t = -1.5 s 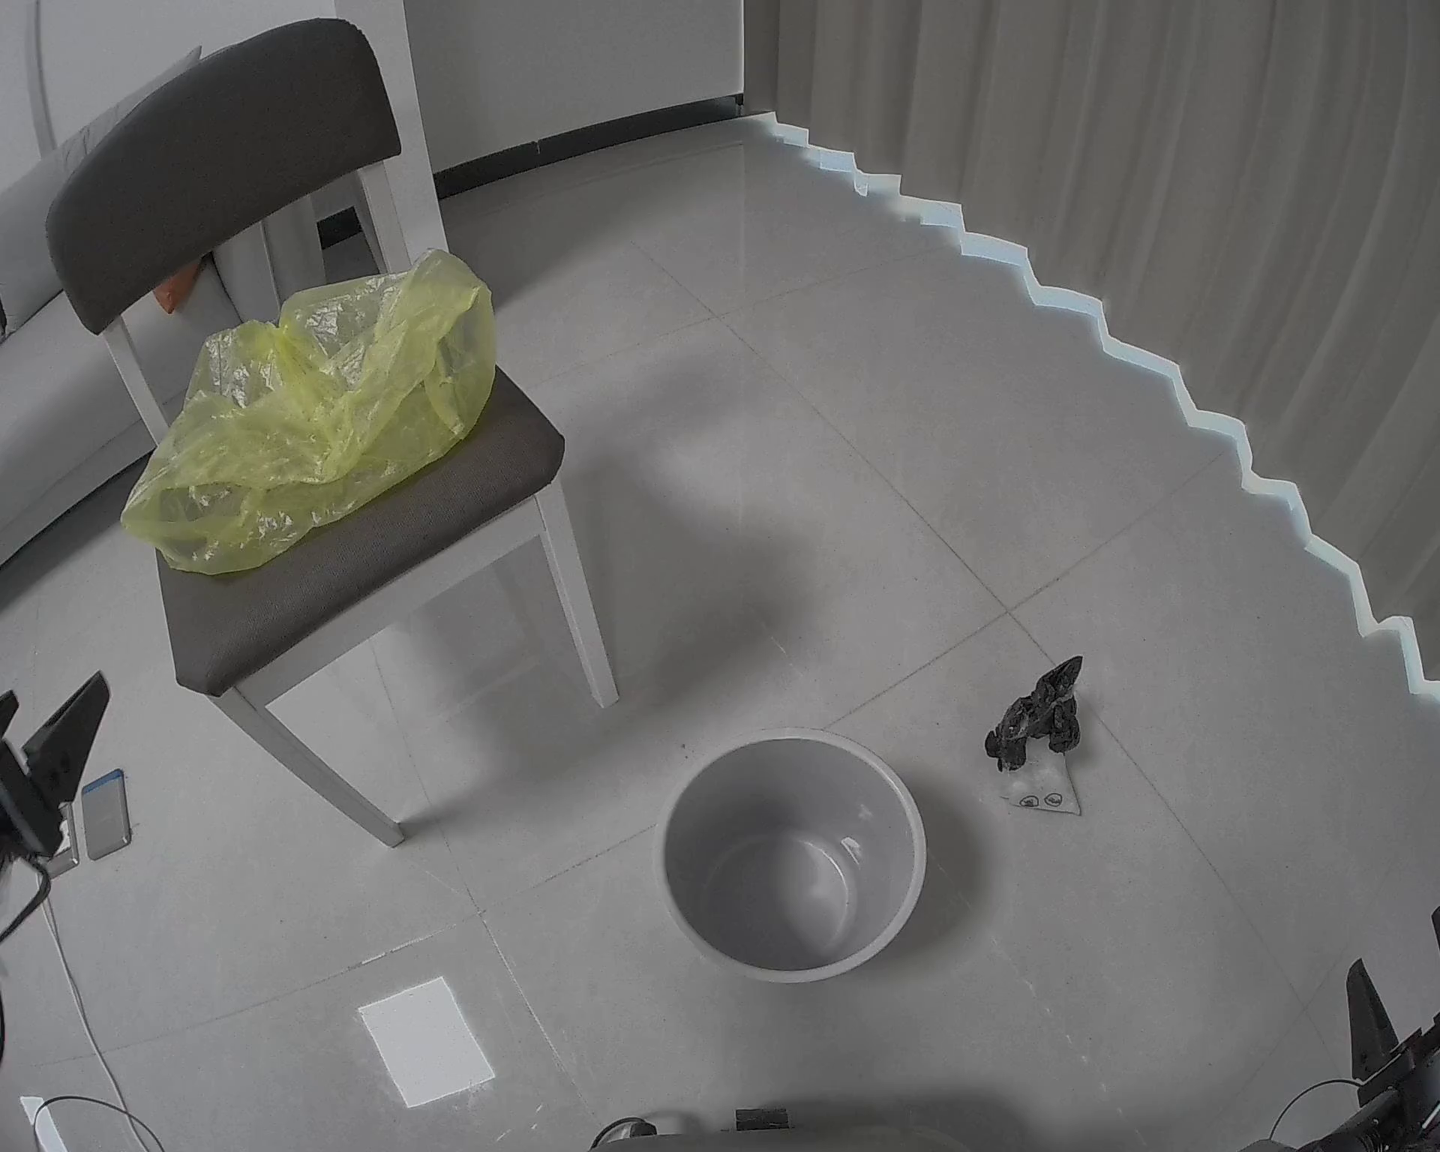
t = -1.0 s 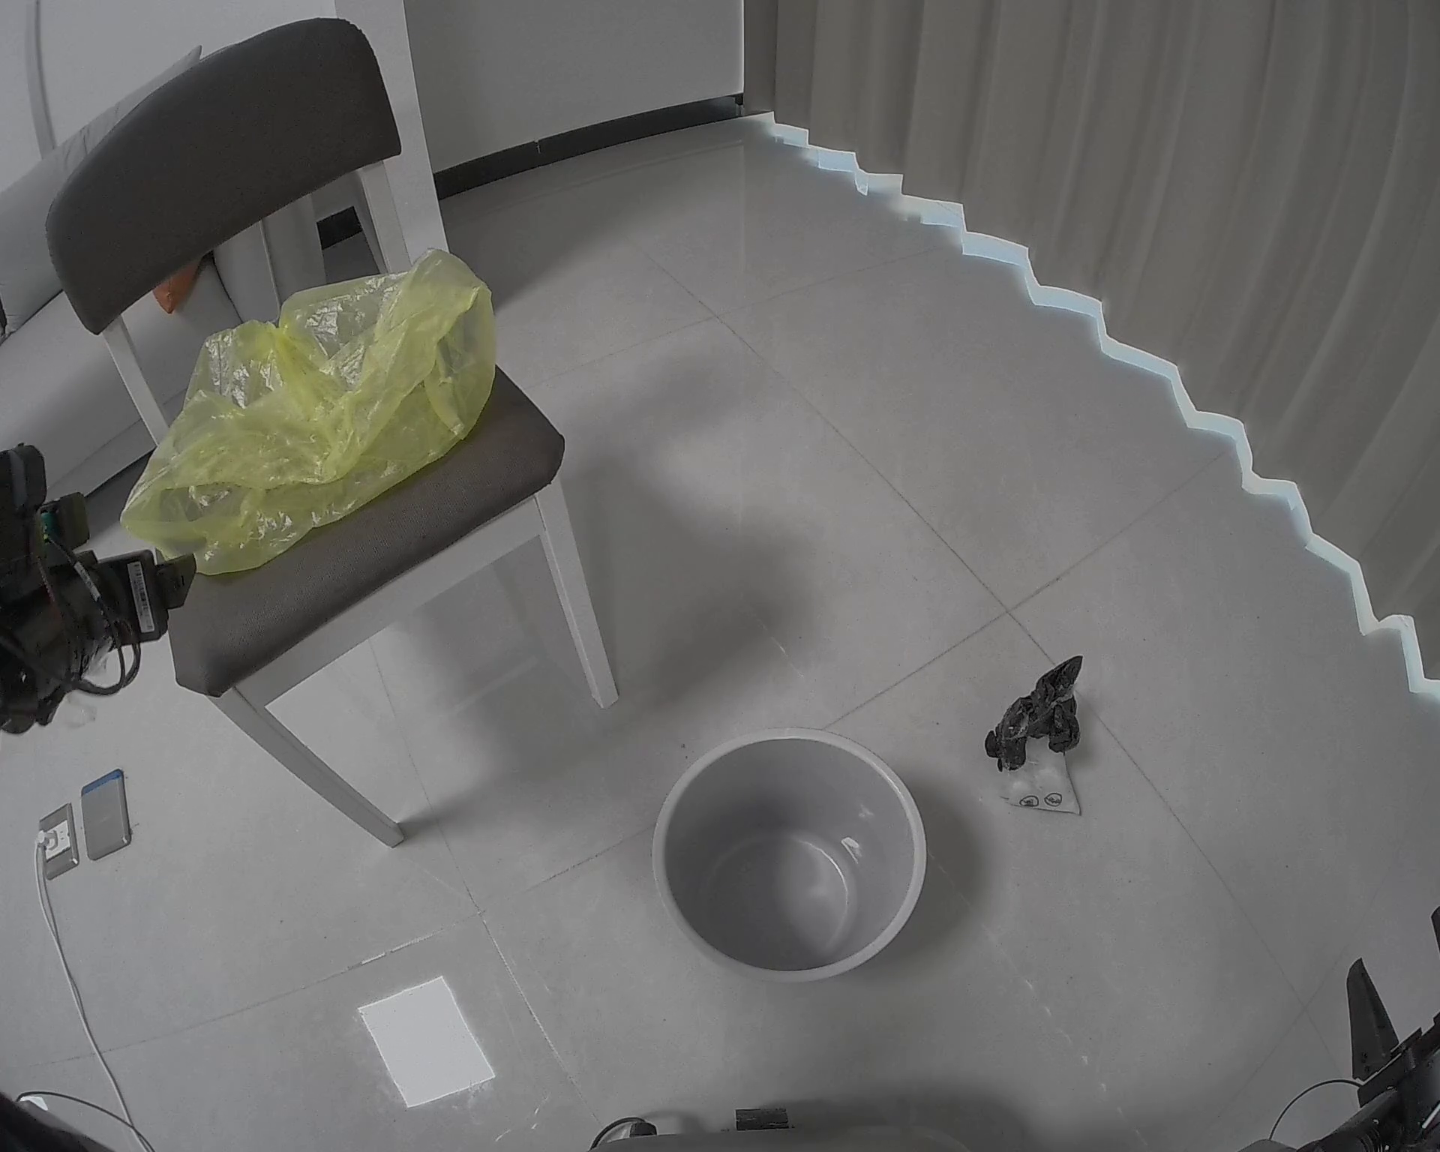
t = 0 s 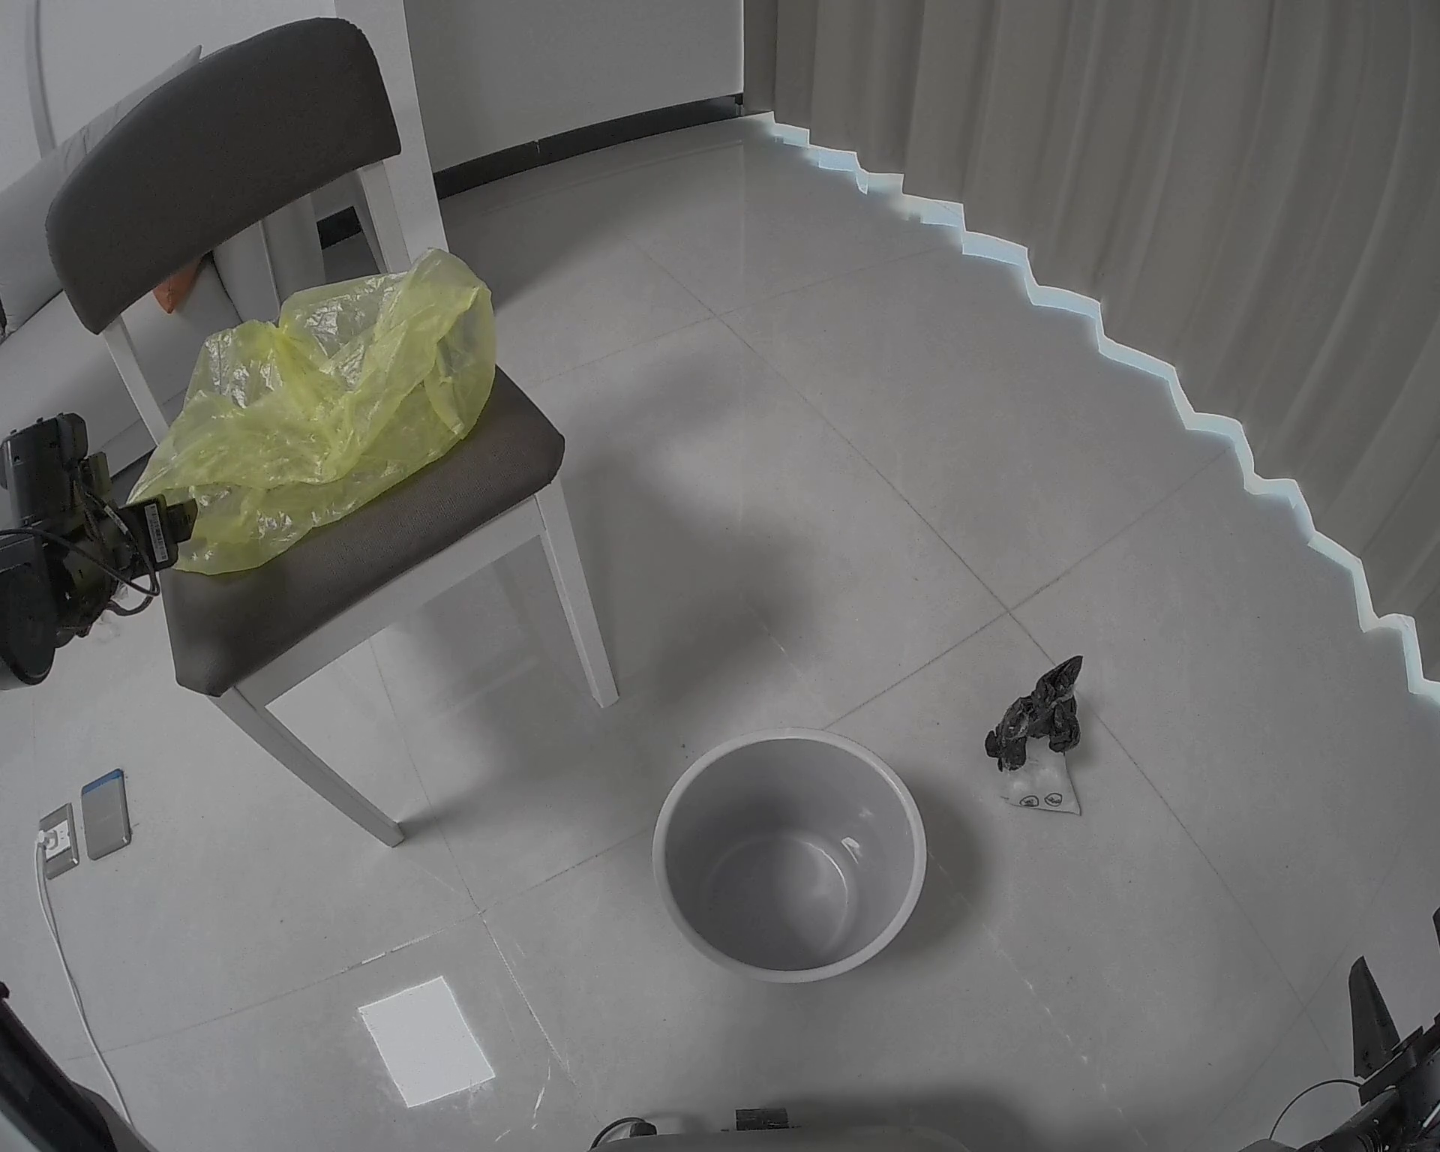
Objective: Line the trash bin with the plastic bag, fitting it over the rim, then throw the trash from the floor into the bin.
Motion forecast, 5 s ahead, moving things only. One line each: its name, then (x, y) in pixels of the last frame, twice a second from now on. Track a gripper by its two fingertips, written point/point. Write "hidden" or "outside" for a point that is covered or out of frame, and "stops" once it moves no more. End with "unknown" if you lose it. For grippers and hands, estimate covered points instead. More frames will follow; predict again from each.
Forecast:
yellow plastic bag: (322, 412) (341, 381) (360, 351) (408, 345) (552, 410) (623, 369) (614, 358) (623, 403) (635, 395) (647, 419) (662, 494)
robot's left gripper: (109, 540)/(194, 517) (155, 525)/(159, 523) (227, 404)/(232, 403) (272, 133)/(276, 134) (320, 91)/(324, 93) (406, 33)/(411, 34) outside (492, 27)/(498, 29) (525, 29)/(532, 31) (511, 45)/(518, 47) (439, 150)/(447, 150)
robot's right gripper: (1364, 959)/(1438, 914) (1395, 929)/outside outside (1385, 461)/(1435, 461) (1241, 385)/(1303, 395) (1127, 418)/(1193, 428) (952, 374)/(1038, 403) (897, 367)/(987, 398) (870, 497)/(965, 501) (908, 528)/(925, 527) (961, 596)/(965, 595)

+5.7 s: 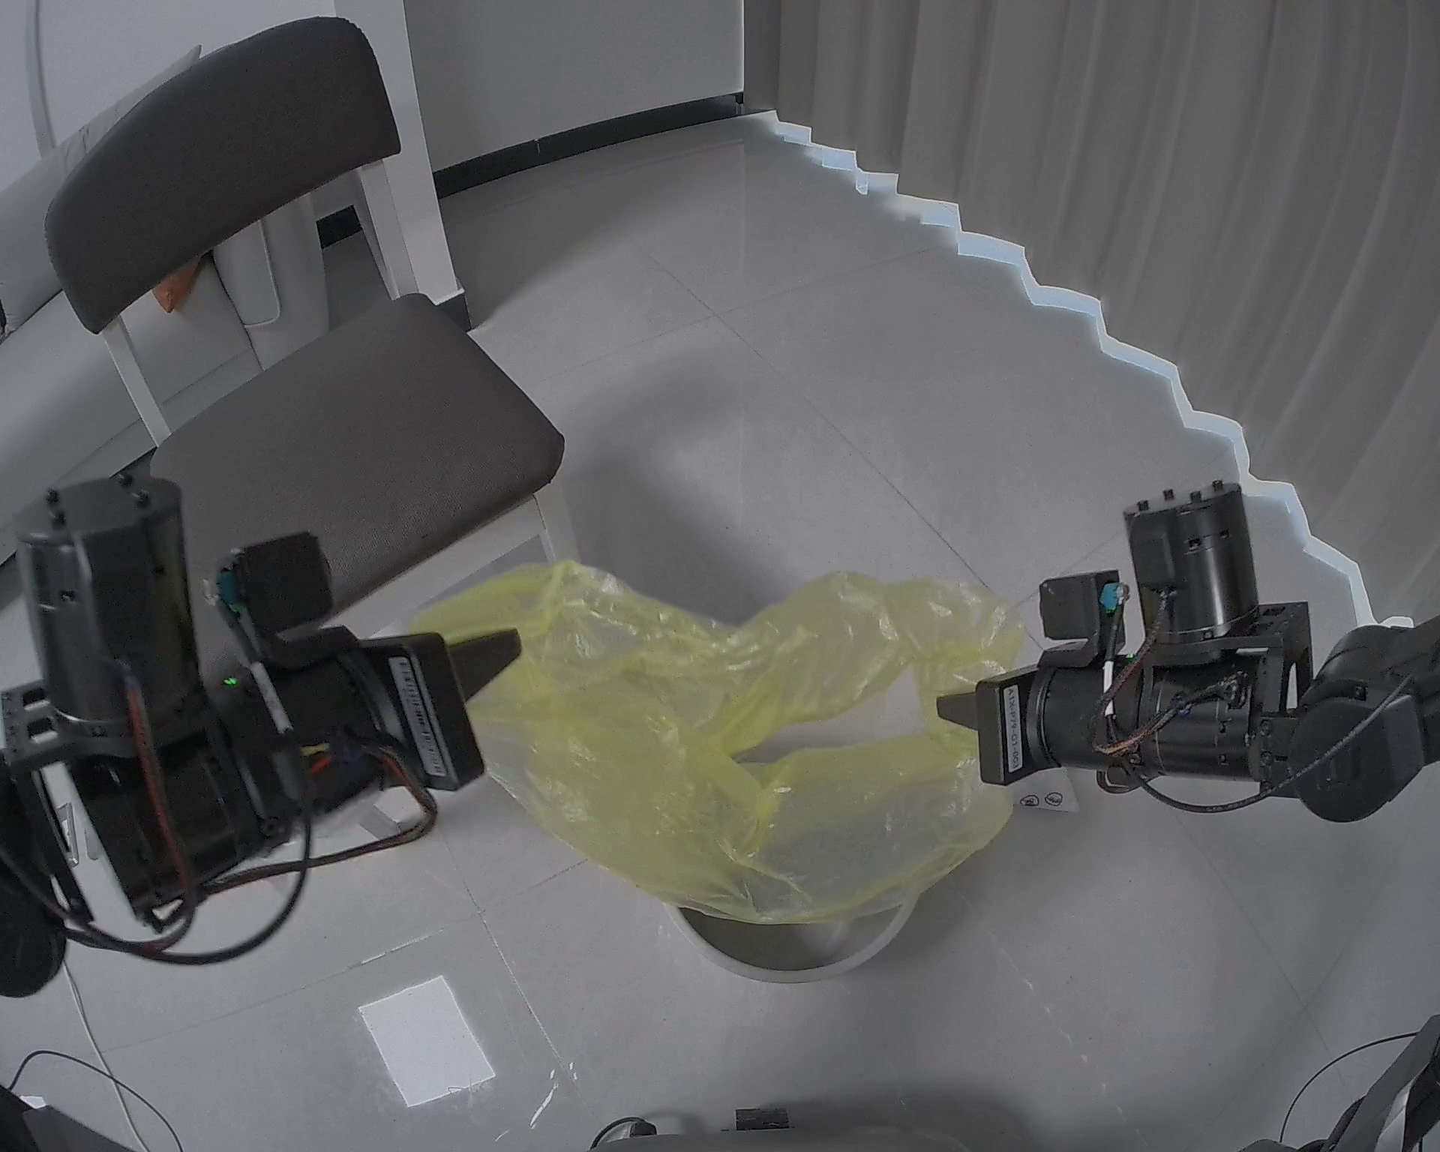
yellow plastic bag: (747, 738) (794, 789) (803, 829) (799, 872) (791, 898) (787, 899) (783, 895) (772, 895) stops
robot's left gripper: (512, 654)/(519, 654) (645, 716)/(652, 716) (652, 775)/(658, 775) (656, 866)/(661, 866) (639, 908)/(645, 908) (637, 868)/(642, 867) (635, 875)/(640, 875) (581, 870)/(683, 871) (552, 872)/(654, 874) (546, 848)/(649, 849) (529, 832)/(632, 830)
robot's right gripper: (943, 706)/(949, 705) (945, 751)/(950, 750) (942, 780)/(946, 779) (943, 845)/(947, 844) (927, 880)/(931, 879) (907, 891)/(992, 853) (899, 840)/(987, 787) (849, 855)/(932, 782) (829, 893)/(896, 809) (827, 897)/(891, 811) (852, 867)/(864, 849)

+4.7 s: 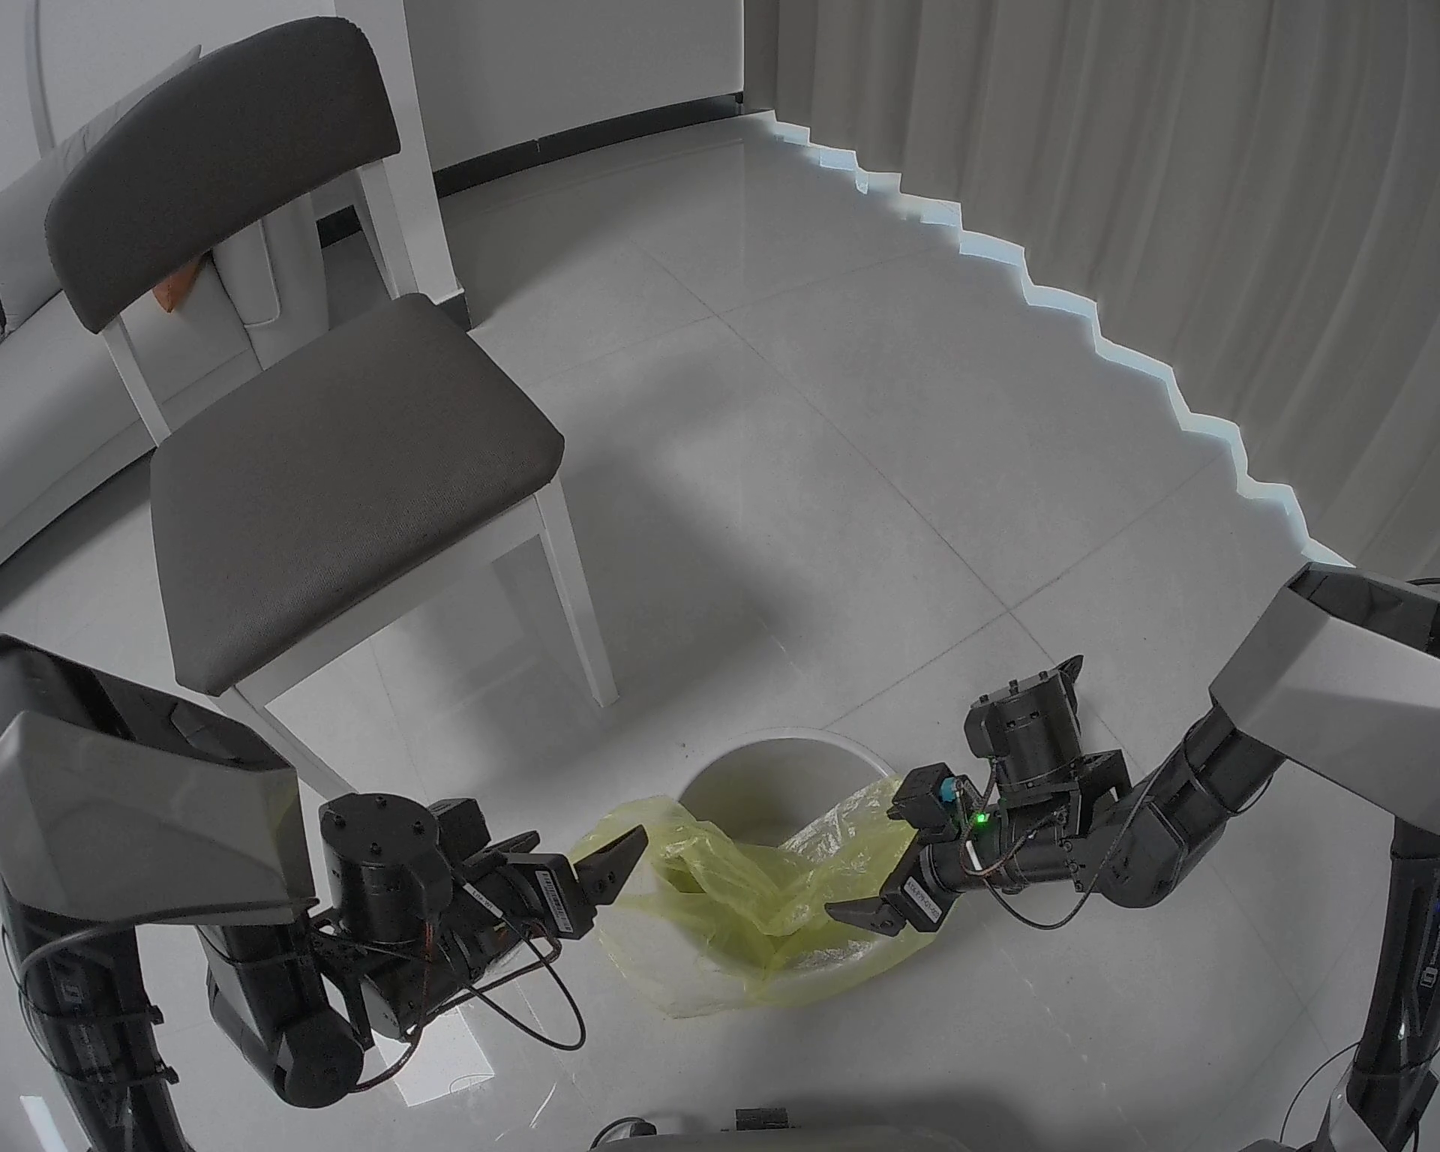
yellow plastic bag: (758, 900) (762, 896) (770, 872) (775, 864) (776, 864) (776, 864) (774, 864) (769, 852) (767, 828) (771, 831) (775, 837)
robot's left gripper: (540, 844)/(644, 844) (524, 829)/(627, 826) (510, 827)/(612, 823) (499, 827)/(600, 822) (495, 833)/(597, 829) (491, 836)/(594, 832) (485, 834)/(586, 828) stops
robot's right gripper: (831, 907)/(892, 820) (856, 849)/(859, 845) (846, 764)/(849, 760) (872, 649)/(876, 646) (865, 728)/(896, 694) (841, 776)/(905, 699) (841, 789)/(902, 715) (868, 744)/(871, 741) (860, 680)/(863, 677) (874, 692)/(877, 689) (872, 705)/(875, 702)

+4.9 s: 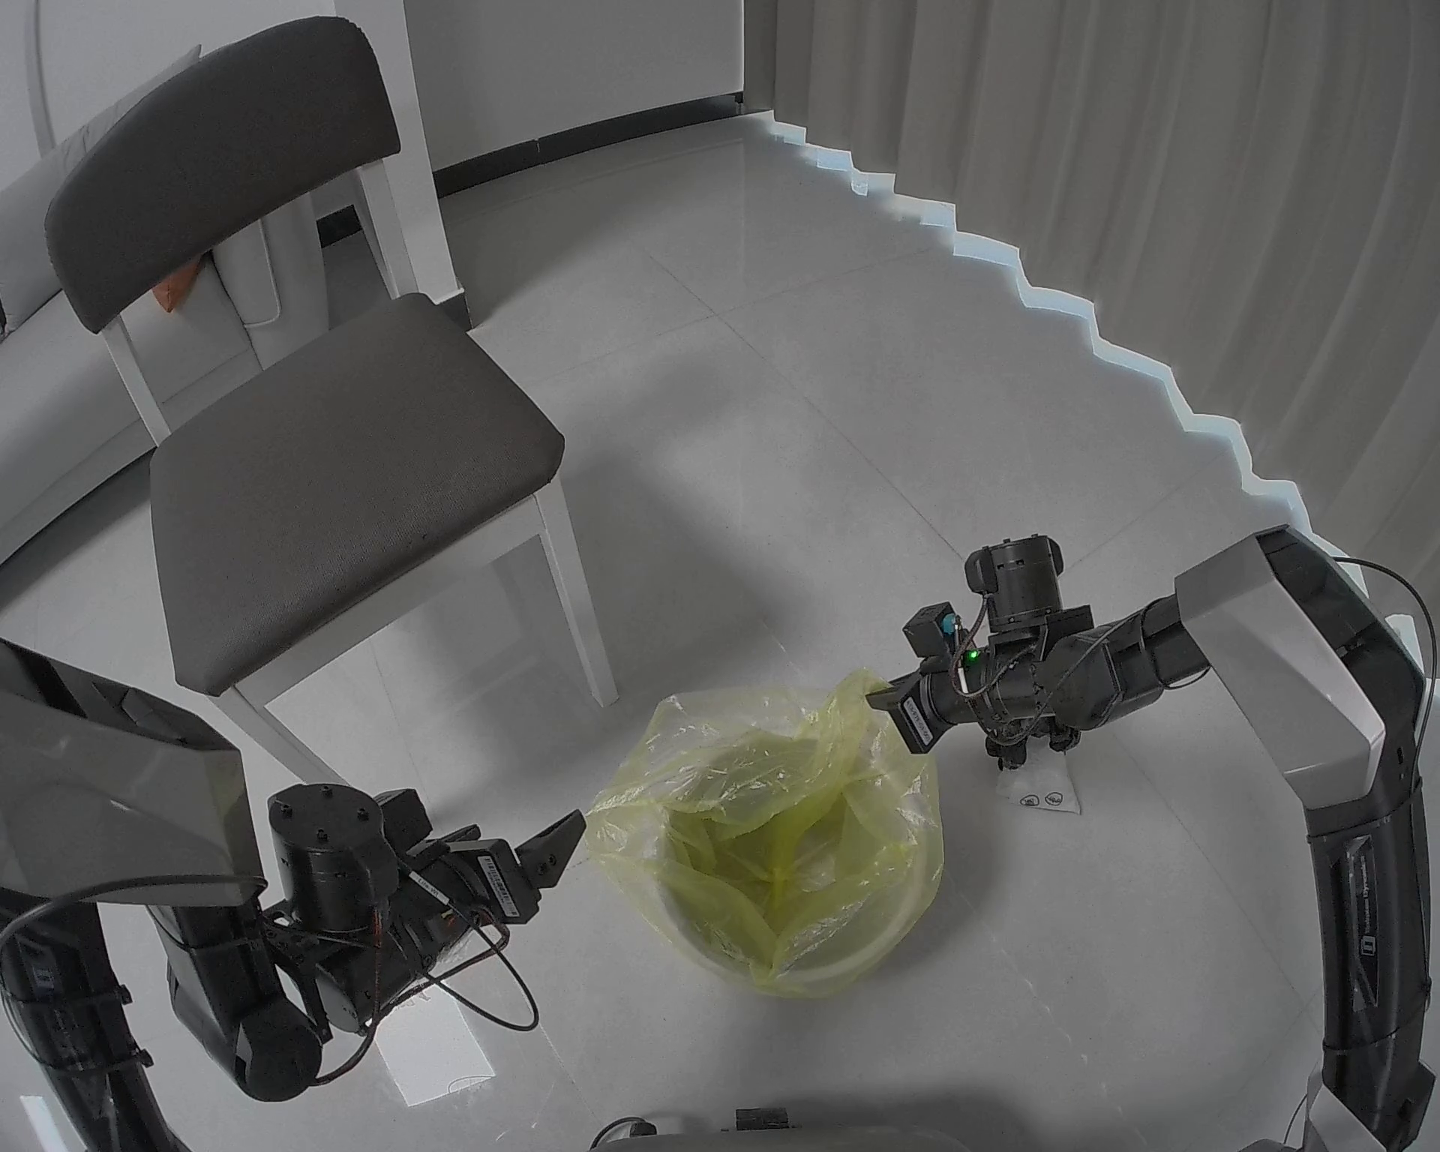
yellow plastic bag: (774, 837) (778, 839) (778, 842) (782, 845) (786, 849) (789, 854) (770, 868) (778, 856) stops
robot's left gripper: (481, 837)/(582, 829) (525, 779)/(624, 772) (577, 781)/(670, 781) (567, 784)/(656, 782) (576, 778)/(661, 774) (571, 786)/(655, 783) (559, 786)/(644, 783) (555, 782)/(639, 777) (556, 782)/(641, 778) (564, 798)/(649, 799) (555, 793)/(641, 793)
robot's right gripper: (872, 701)/(875, 698) (871, 716)/(874, 713) (845, 722)/(848, 719) (843, 719)/(846, 716) (863, 716)/(866, 714) (865, 736)/(868, 734) (842, 767)/(905, 717) (877, 734)/(943, 683) (919, 763)/(982, 710) (905, 790)/(965, 738) (911, 792)/(972, 741)

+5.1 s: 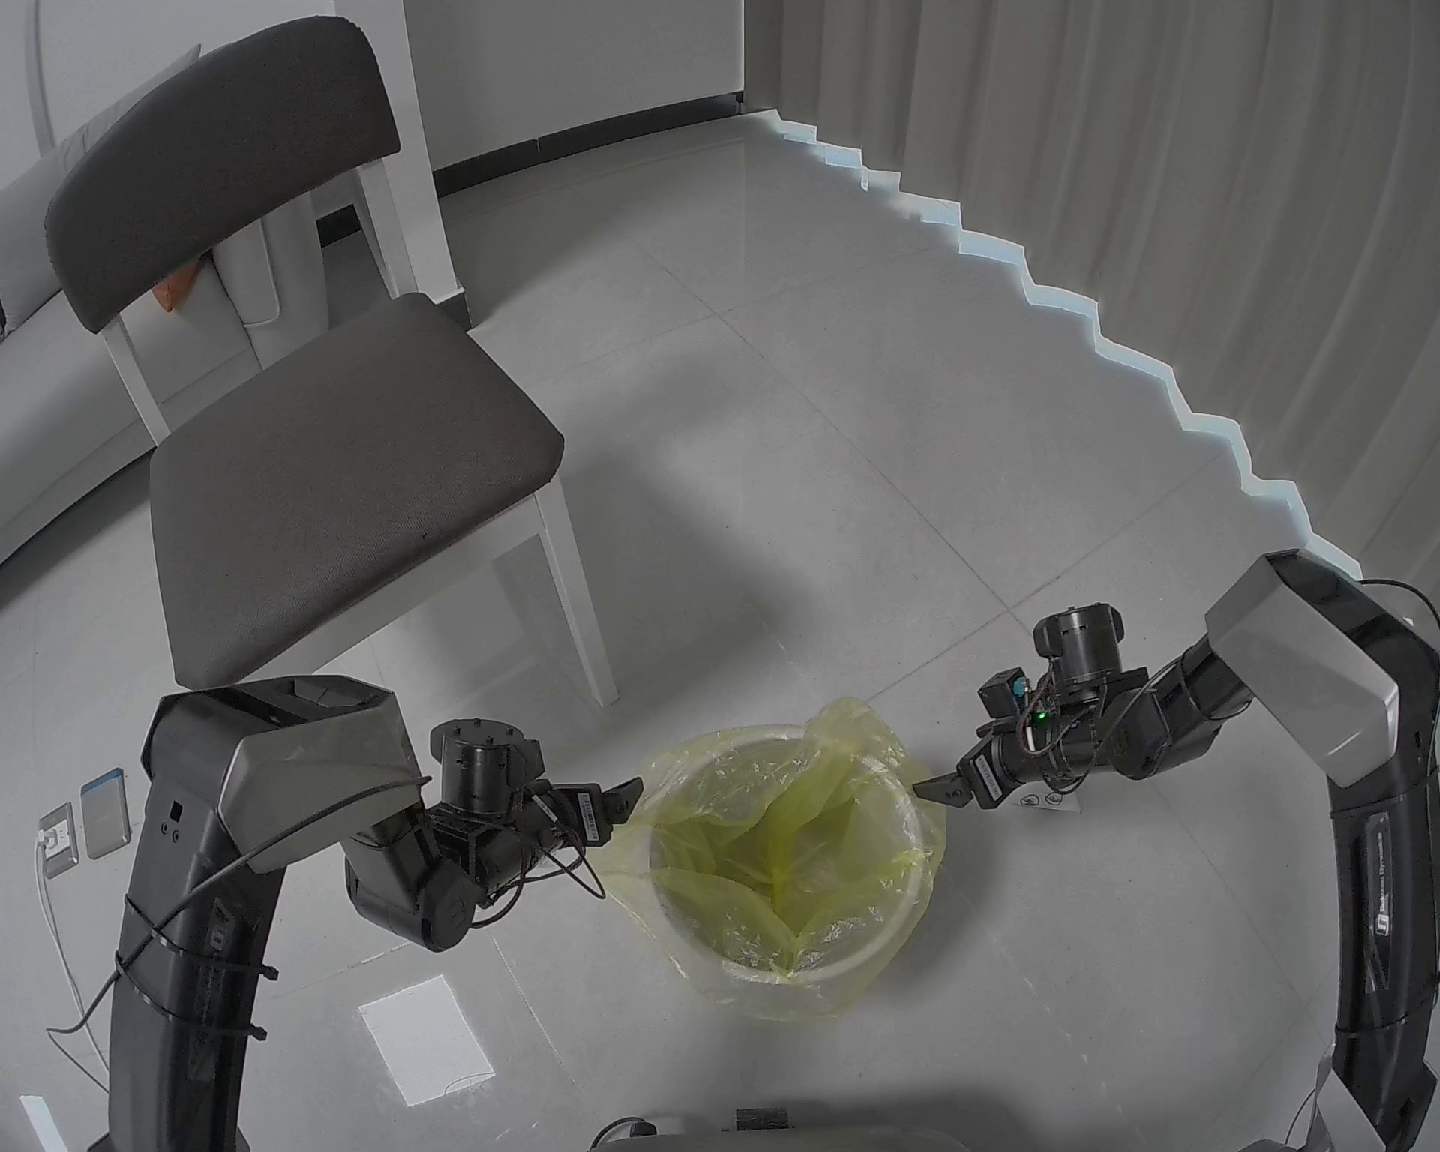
crumpled black and white wrapper: (1037, 736) (1037, 736) (1037, 736) (1037, 735) (1038, 732) (1039, 730) (1060, 713) (976, 635) (788, 751) (789, 791) (789, 831)
robot's left gripper: (554, 792)/(640, 792) (541, 779)/(627, 777) (530, 774)/(618, 772) (515, 787)/(605, 786) (515, 790)/(605, 790) (512, 797)/(602, 797) (512, 785)/(603, 785) (496, 770)/(590, 770) (459, 742)/(558, 742) (448, 744)/(544, 743) (444, 745)/(540, 746)
robot's right gripper: (918, 789)/(980, 737) (1000, 739)/(1063, 695) (1042, 709)/(1106, 674) (1027, 694)/(1091, 667) (1032, 730)/(1093, 706) (1048, 720)/(1051, 718) (1068, 698)/(1071, 697) (999, 625)/(1003, 622) (806, 737)/(810, 732) (789, 818)/(793, 813) (797, 835)/(801, 830)

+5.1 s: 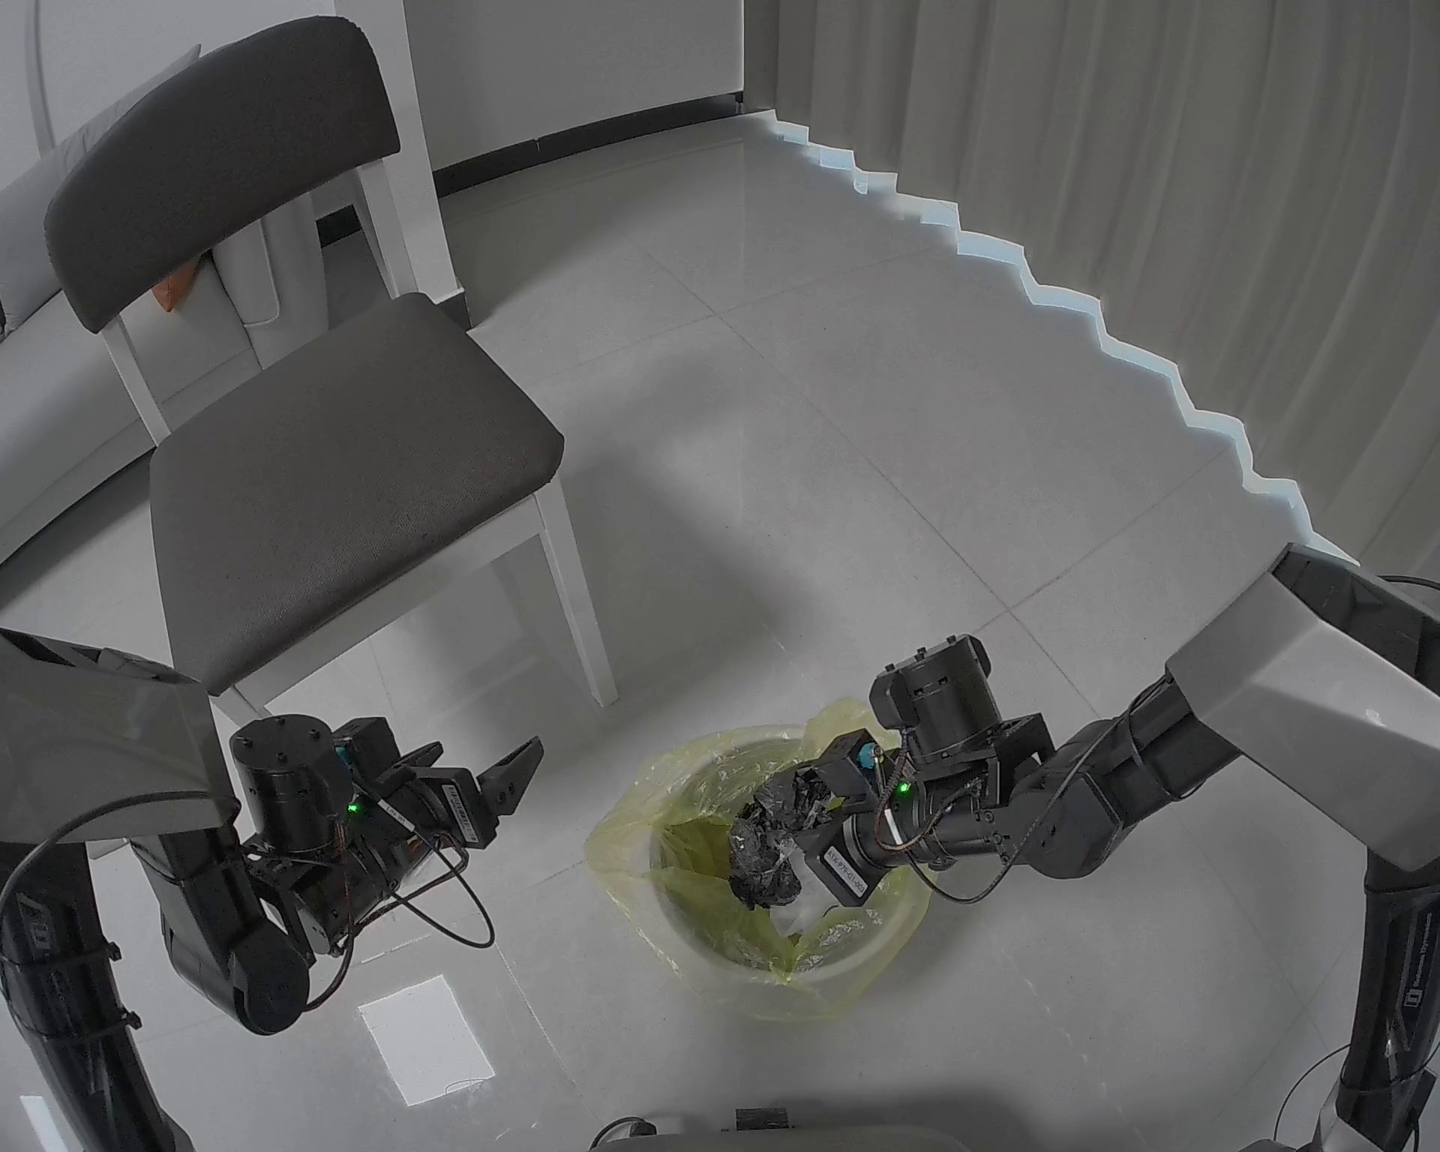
crumpled black and white wrapper: (790, 839) (792, 844) (794, 864) (772, 874) stops
robot's left gripper: (444, 754)/(540, 755) (446, 771)/(542, 772) (449, 776)/(545, 778) (455, 782)/(550, 784) (495, 802)/(592, 809) (542, 824)/(636, 838) (545, 844)/(636, 861) (550, 830)/(641, 847) (489, 799)/(583, 811) (461, 786)/(556, 796) (441, 793)/(536, 801)
robot's right gripper: (799, 839)/(803, 834) (799, 839)/(803, 835) (805, 860)/(808, 856) (784, 877)/(795, 864) (764, 904)/(827, 832) (805, 874)/(874, 796) (870, 823)/(944, 745) (906, 807)/(981, 733) (932, 789)/(1007, 722) (921, 765)/(999, 712) (914, 796)/(988, 747)

